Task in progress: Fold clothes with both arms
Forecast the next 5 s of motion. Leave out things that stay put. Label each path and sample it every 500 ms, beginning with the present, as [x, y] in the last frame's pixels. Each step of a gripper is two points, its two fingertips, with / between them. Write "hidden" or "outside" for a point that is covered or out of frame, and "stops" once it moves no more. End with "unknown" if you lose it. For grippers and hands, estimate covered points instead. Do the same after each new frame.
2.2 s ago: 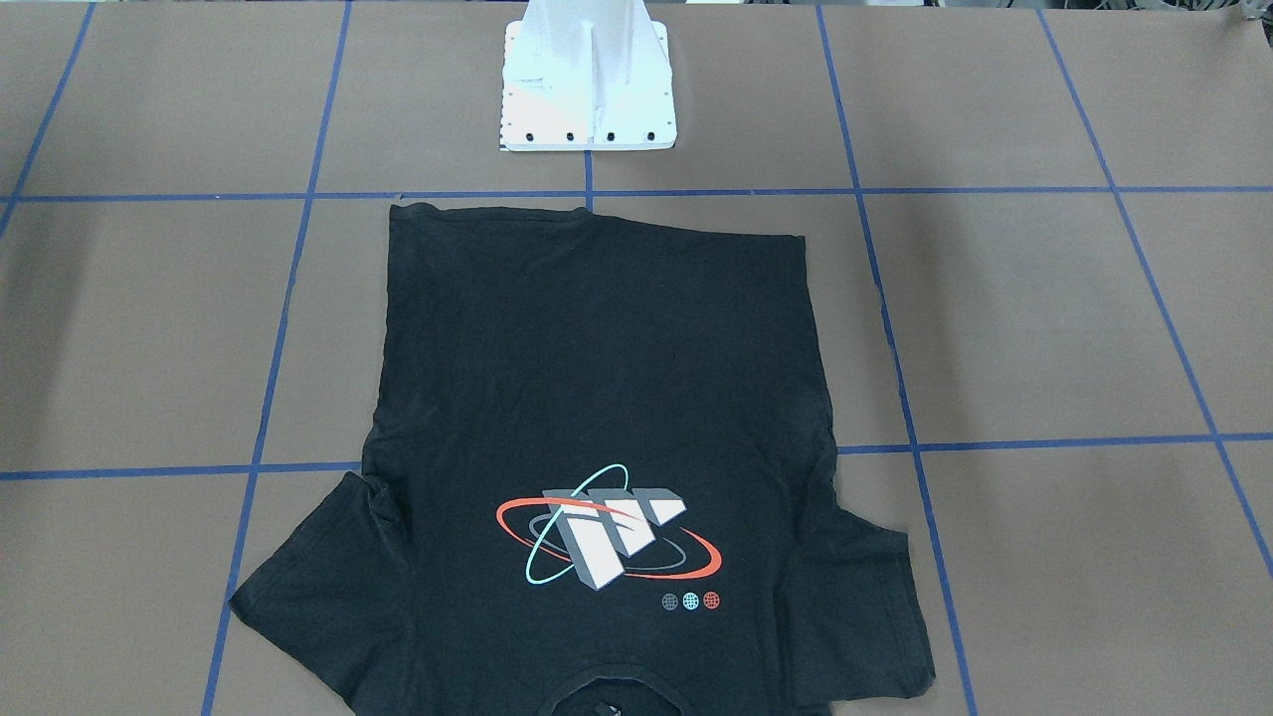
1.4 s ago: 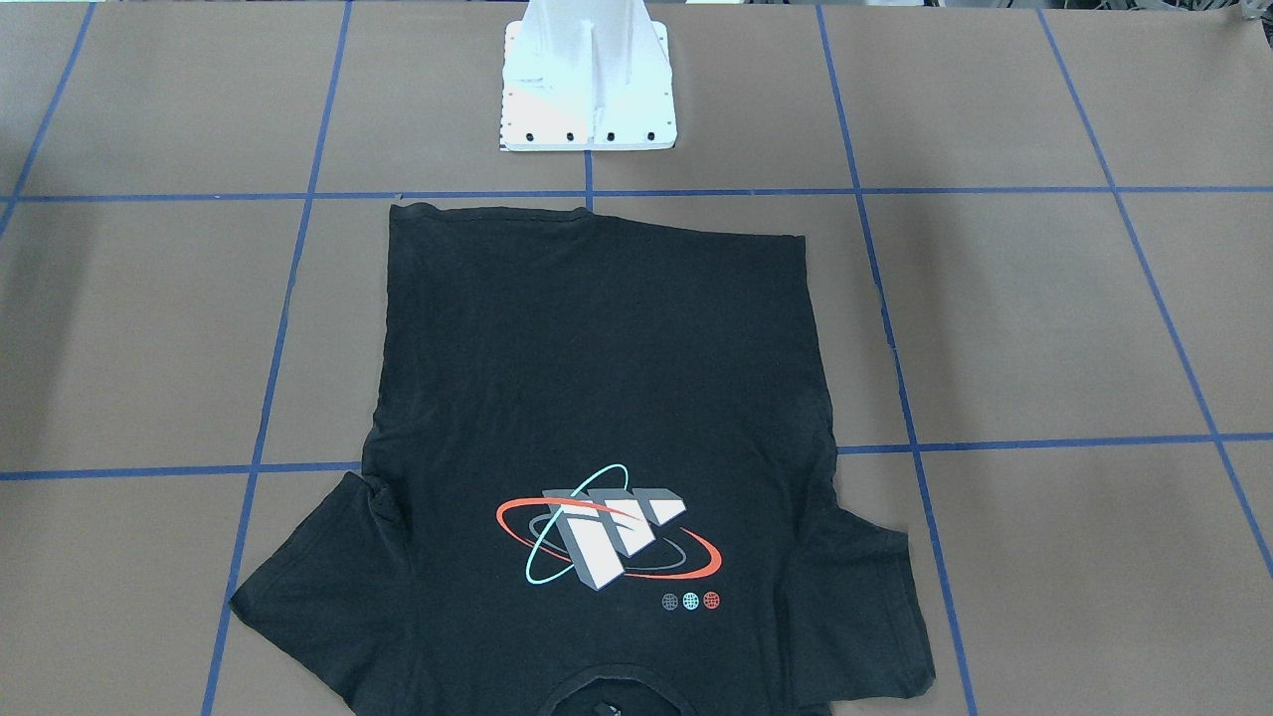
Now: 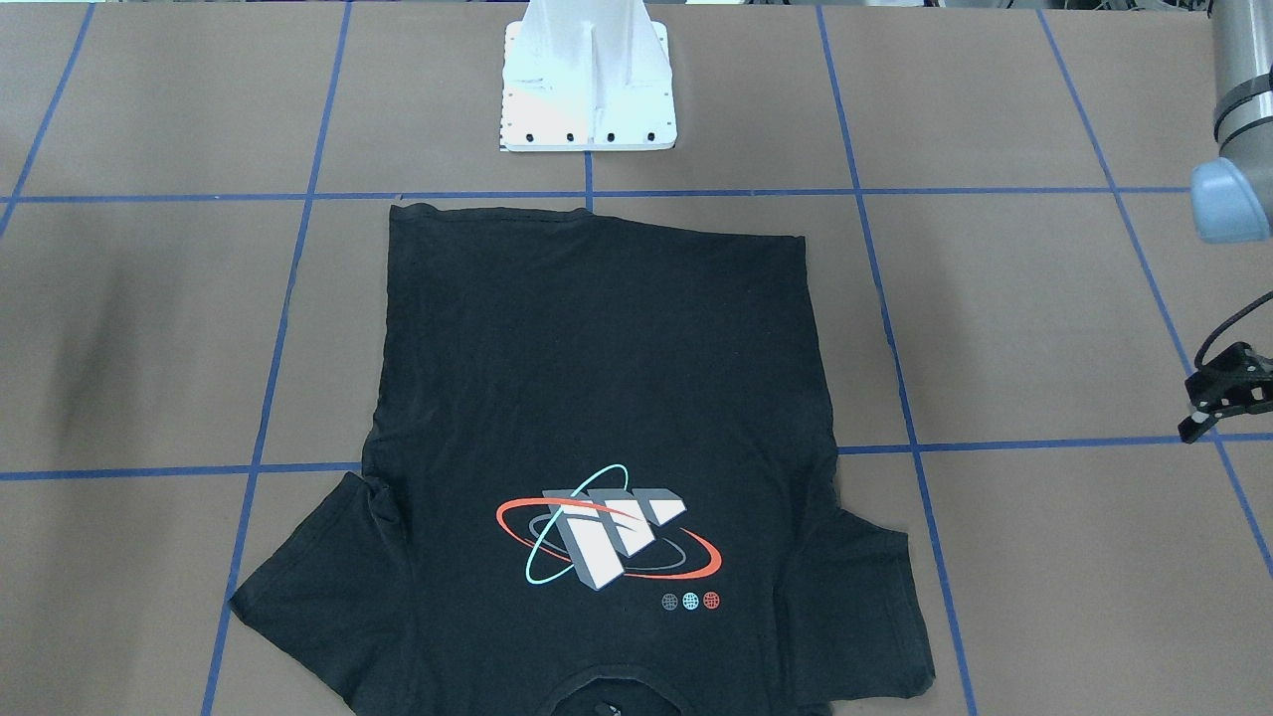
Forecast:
robot's left gripper: outside/[1184, 437] [1225, 509]/[1138, 480] [1199, 529]/[1118, 503] stops
robot's right gripper: outside [153, 547]/[61, 571] [244, 577]/[160, 606] [268, 582]/[197, 606] [261, 590]/[208, 607] [261, 601]/[216, 615] [256, 604]/[228, 612] [251, 608]/[250, 608] [294, 597]/[294, 597] [420, 574]/[420, 574] [557, 593]/[556, 594]

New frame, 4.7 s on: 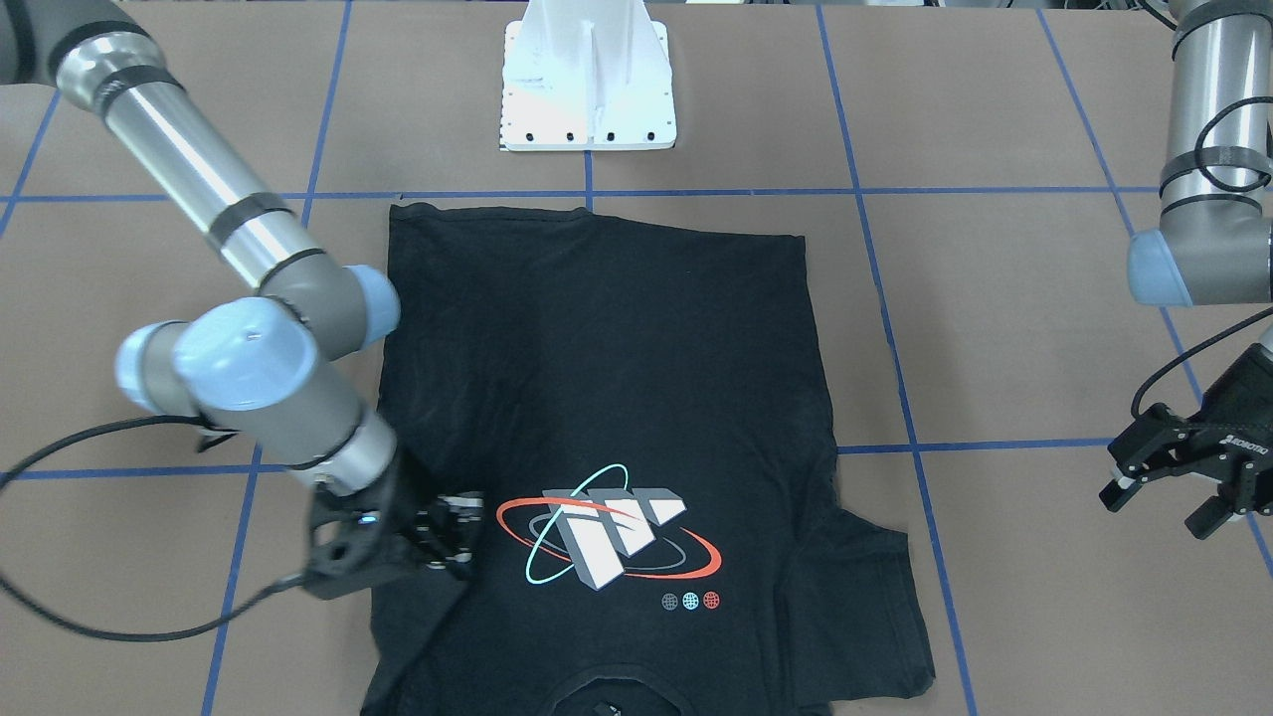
robot's left gripper: [1189, 531]/[1108, 505] [1190, 528]/[1111, 504] [1187, 529]/[1108, 505] [1120, 544]/[1044, 525] [1023, 621]/[947, 615] [995, 657]/[923, 657] [959, 656]/[900, 657] [966, 667]/[910, 670] [957, 678]/[905, 681] [948, 672]/[898, 675] [946, 669]/[899, 672]
robot's right gripper: [498, 575]/[497, 575] [564, 602]/[564, 603] [576, 599]/[535, 606] [527, 582]/[442, 598] [492, 558]/[406, 574] [472, 518]/[389, 536] [468, 516]/[386, 533] stops

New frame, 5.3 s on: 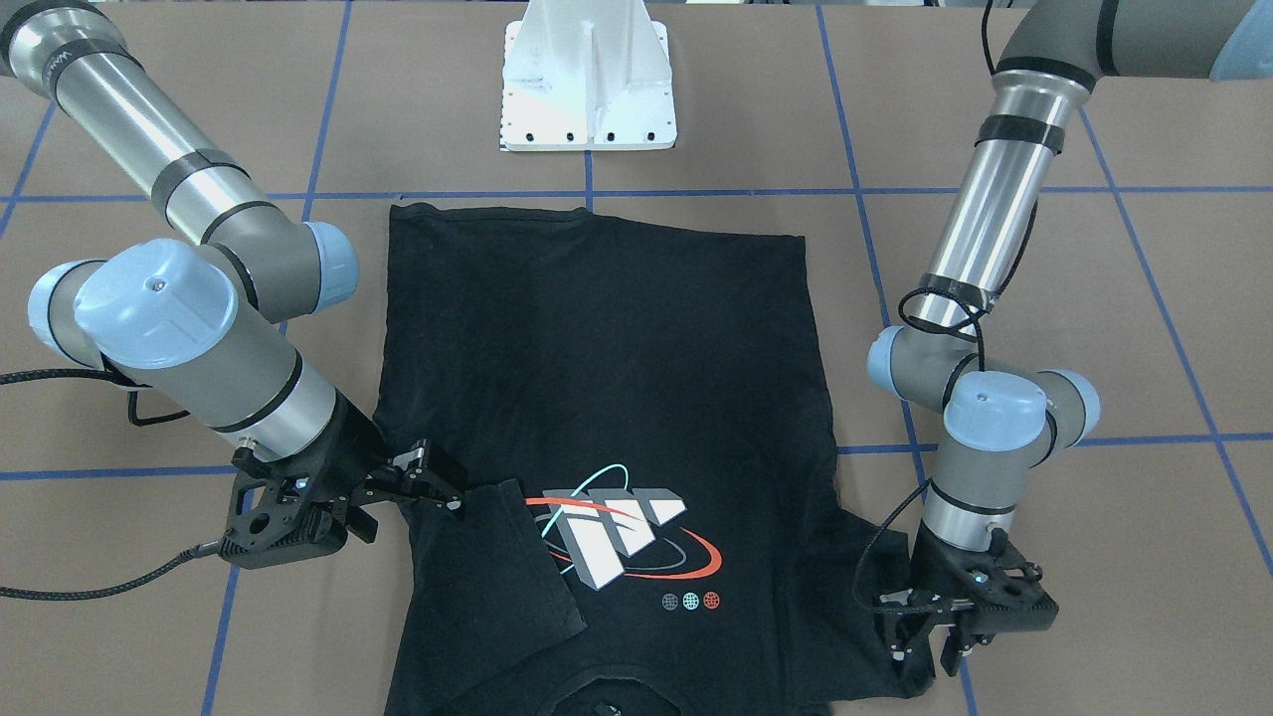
robot's left gripper: [945, 669]/[899, 671] [942, 667]/[902, 669] [937, 667]/[905, 669] [926, 668]/[912, 669] [913, 671]/[911, 671] [903, 671]/[902, 671] [851, 614]/[849, 614] [773, 592]/[772, 592] [742, 629]/[741, 630] [718, 645]/[717, 645] [727, 644]/[703, 649]

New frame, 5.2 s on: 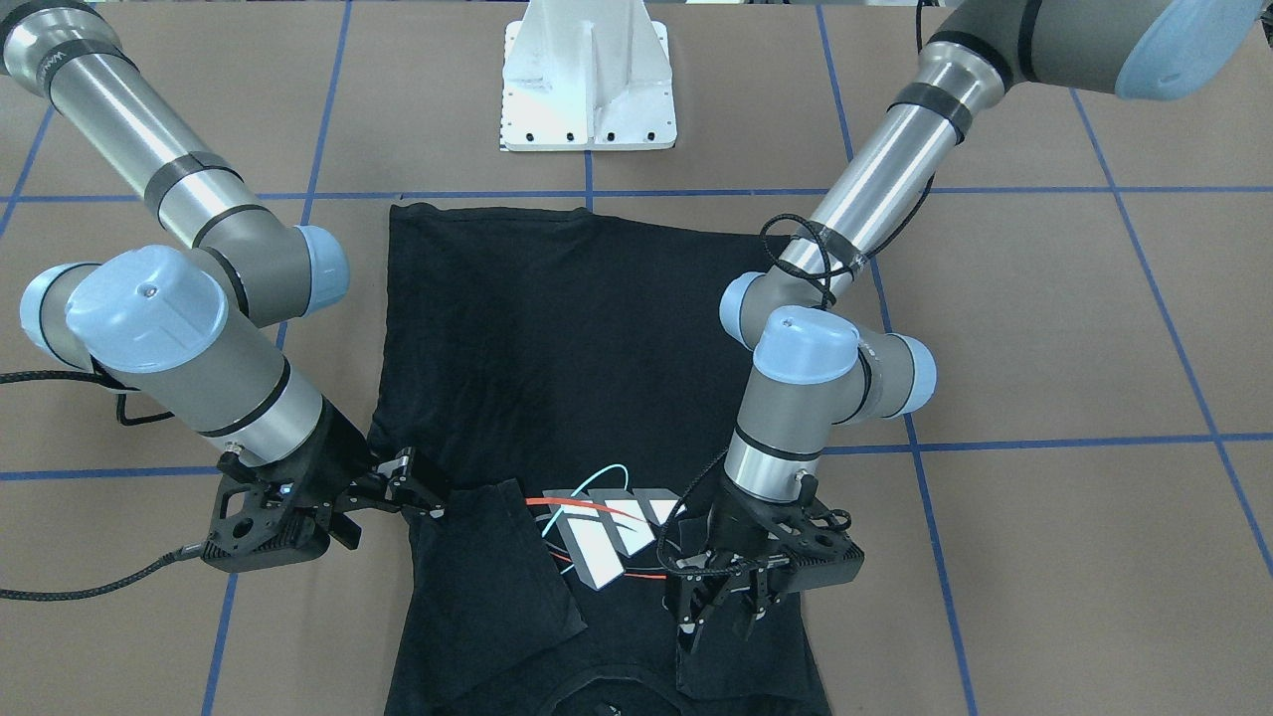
robot's left gripper: [736, 639]/[691, 648] [734, 617]/[661, 628] [777, 540]/[711, 542] [843, 416]/[779, 413] [877, 351]/[815, 343] [908, 305]/[850, 291] [919, 286]/[866, 265] stops
robot's right gripper: [442, 525]/[361, 539] [445, 525]/[363, 539] [436, 520]/[355, 534] [362, 479]/[285, 488] [307, 355]/[233, 362] [319, 256]/[252, 266] [377, 212]/[314, 222] [421, 197]/[361, 206] [429, 202]/[370, 209] stops

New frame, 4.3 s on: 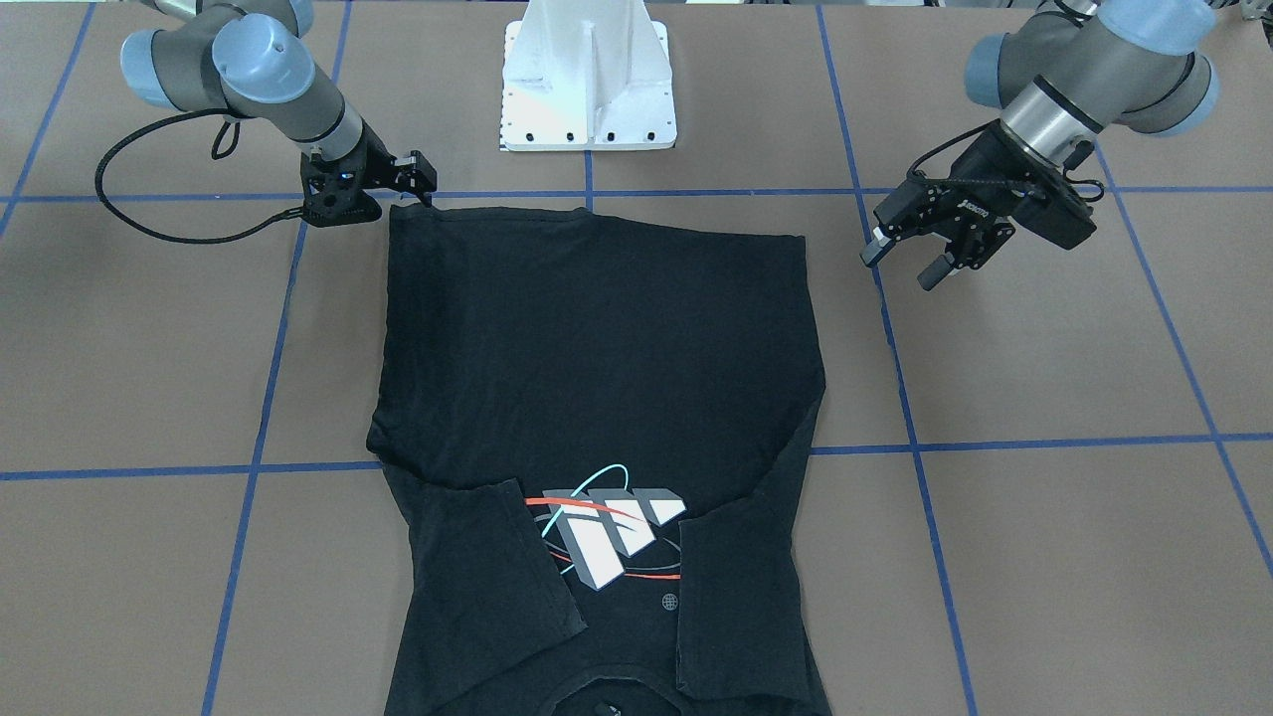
robot's left gripper: [918, 287]/[865, 265] [919, 288]/[866, 266] [920, 288]/[867, 267] [920, 288]/[868, 267] [920, 288]/[868, 267] [920, 288]/[868, 267] [921, 288]/[868, 267] [921, 288]/[868, 267] [920, 288]/[868, 266] [904, 279]/[853, 259] [846, 235]/[799, 221]
robot's right gripper: [429, 202]/[374, 209] [427, 202]/[378, 208] [425, 204]/[379, 210] [425, 205]/[378, 211] [421, 208]/[383, 212] [418, 209]/[386, 212] [410, 211]/[397, 212] [412, 210]/[394, 212] [406, 209]/[404, 210] [417, 205]/[416, 205] [426, 200]/[425, 200]

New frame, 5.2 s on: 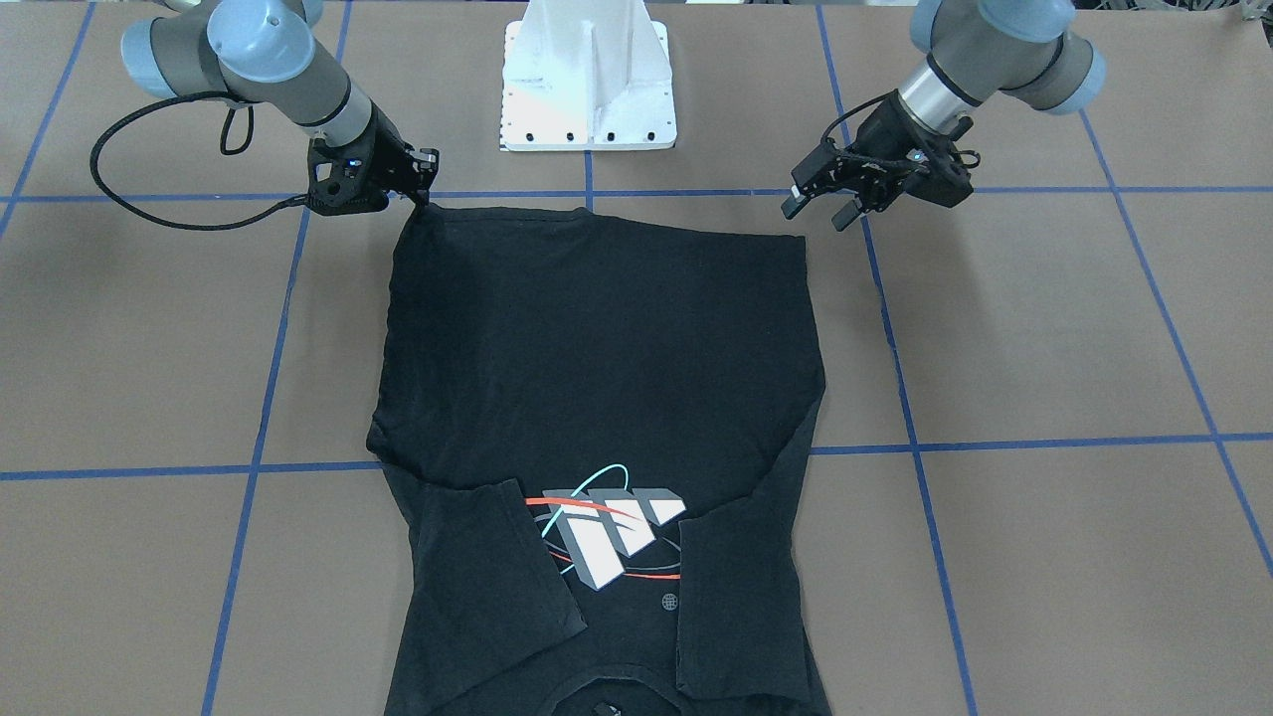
robot's left gripper: [832, 229]/[785, 217] [822, 246]/[776, 240] [810, 253]/[764, 247] [801, 255]/[756, 250] [798, 253]/[754, 248] [793, 249]/[751, 245] [789, 247]/[749, 242] [779, 245]/[750, 241] [773, 244]/[753, 241] [761, 230]/[758, 230] [772, 178]/[770, 177]
robot's right gripper: [426, 200]/[424, 200] [428, 203]/[427, 203] [428, 204]/[426, 204] [422, 204]/[420, 204] [419, 206]/[417, 206] [418, 207]/[417, 207] [415, 208]/[414, 208] [413, 208]/[412, 208] [413, 209]/[411, 209] [412, 208]/[411, 208] [411, 179]/[410, 179]

